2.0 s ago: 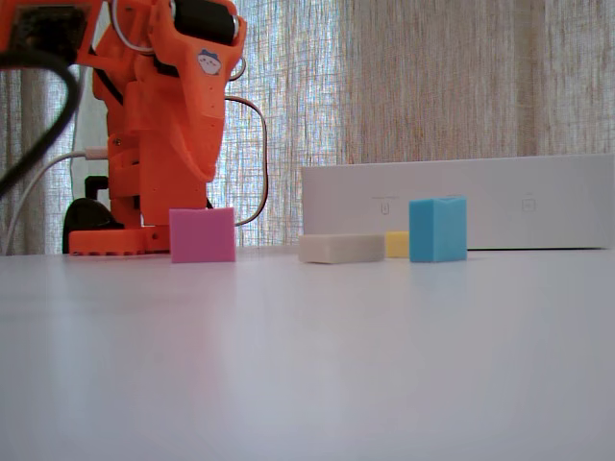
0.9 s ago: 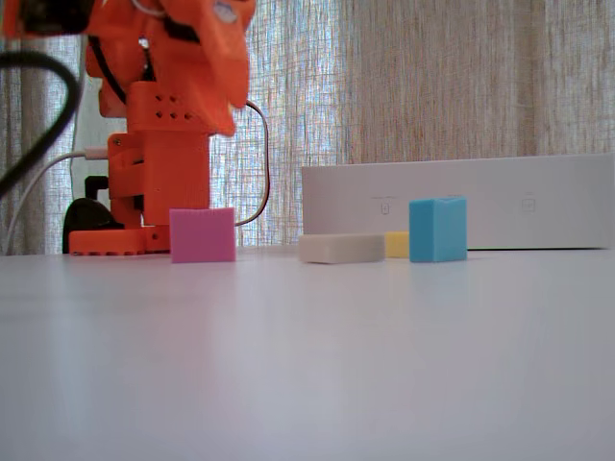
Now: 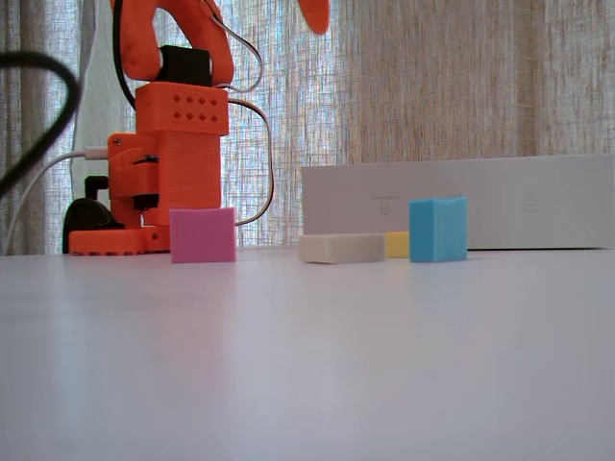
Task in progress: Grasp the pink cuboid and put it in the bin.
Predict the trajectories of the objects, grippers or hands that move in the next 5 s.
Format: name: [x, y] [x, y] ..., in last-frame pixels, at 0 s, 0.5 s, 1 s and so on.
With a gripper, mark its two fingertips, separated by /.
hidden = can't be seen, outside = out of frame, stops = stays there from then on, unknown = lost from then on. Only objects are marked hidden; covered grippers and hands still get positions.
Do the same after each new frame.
pink cuboid: [203, 235] [203, 235] [203, 235] [203, 235] [203, 235] [203, 235] [204, 234] hidden [402, 147] [407, 148] hidden
orange robot gripper: [269, 0]/[319, 33] [220, 163]/[195, 166] [219, 188]/[196, 192] [218, 212]/[198, 218] [216, 236]/[199, 244] [215, 241]/[200, 250] [213, 246]/[205, 249] outside [390, 163]/[414, 144] [395, 163]/[480, 120] [402, 161]/[488, 109]

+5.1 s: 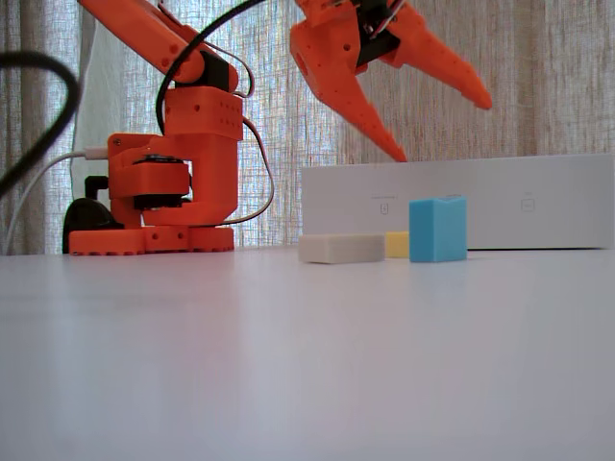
orange robot gripper: [404, 160]/[489, 107] outside [276, 75]/[303, 0] [251, 154]/[260, 137] [244, 173]/[247, 170] stops

